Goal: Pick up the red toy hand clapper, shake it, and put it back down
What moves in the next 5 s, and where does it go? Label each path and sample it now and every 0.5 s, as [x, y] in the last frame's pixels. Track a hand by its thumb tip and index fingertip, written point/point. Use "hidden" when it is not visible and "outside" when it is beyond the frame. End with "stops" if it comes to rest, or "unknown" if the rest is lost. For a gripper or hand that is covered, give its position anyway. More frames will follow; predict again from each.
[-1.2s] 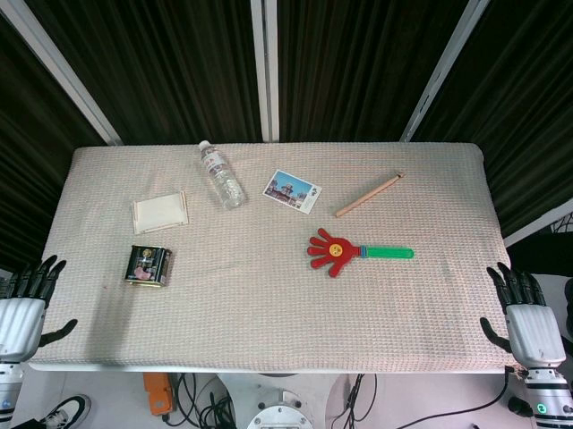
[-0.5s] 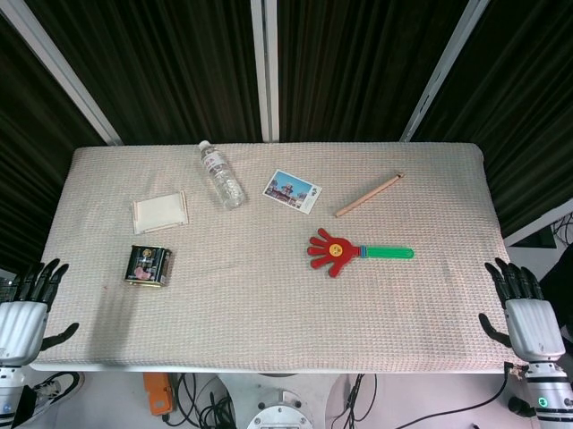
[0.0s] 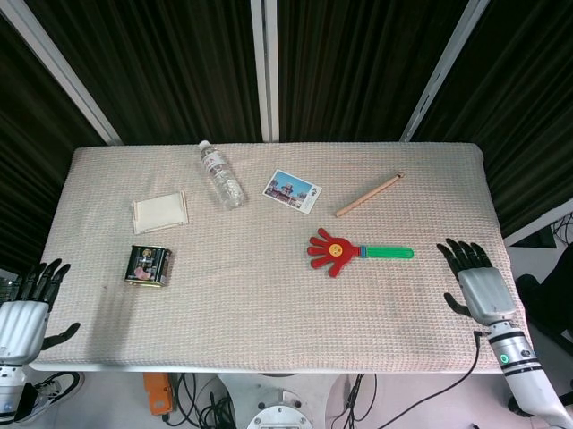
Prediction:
red toy hand clapper with green handle: [355, 253] [355, 253] [355, 253] [355, 253] [356, 253] [357, 254] [354, 248] [352, 240] [334, 215] [346, 213] [354, 233]
right robot hand: [446, 294]/[438, 245] [393, 275]/[377, 230] [368, 267]/[355, 227] [362, 265]/[353, 237] [359, 261]/[353, 241] [359, 259]/[355, 244] [355, 254]/[351, 239] [350, 248]/[348, 231] [344, 229]/[347, 210] [352, 228]/[356, 208] [357, 241]/[355, 224]

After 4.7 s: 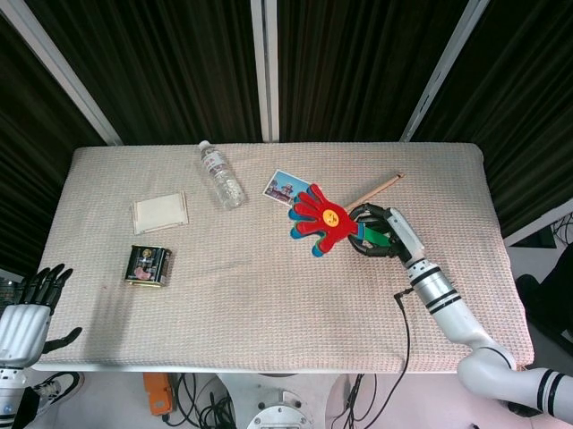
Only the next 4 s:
red toy hand clapper with green handle: [340, 223] [363, 239] [358, 204] [384, 191] [353, 231] [352, 246] [332, 260] [331, 271] [331, 271]
right robot hand: [349, 236]/[351, 216] [362, 244]/[358, 229] [365, 219]/[369, 198] [382, 221]/[384, 204] [359, 238]/[358, 222] [351, 250]/[348, 236] [337, 265]/[333, 242] [375, 284]/[368, 226] [470, 310]/[475, 249]

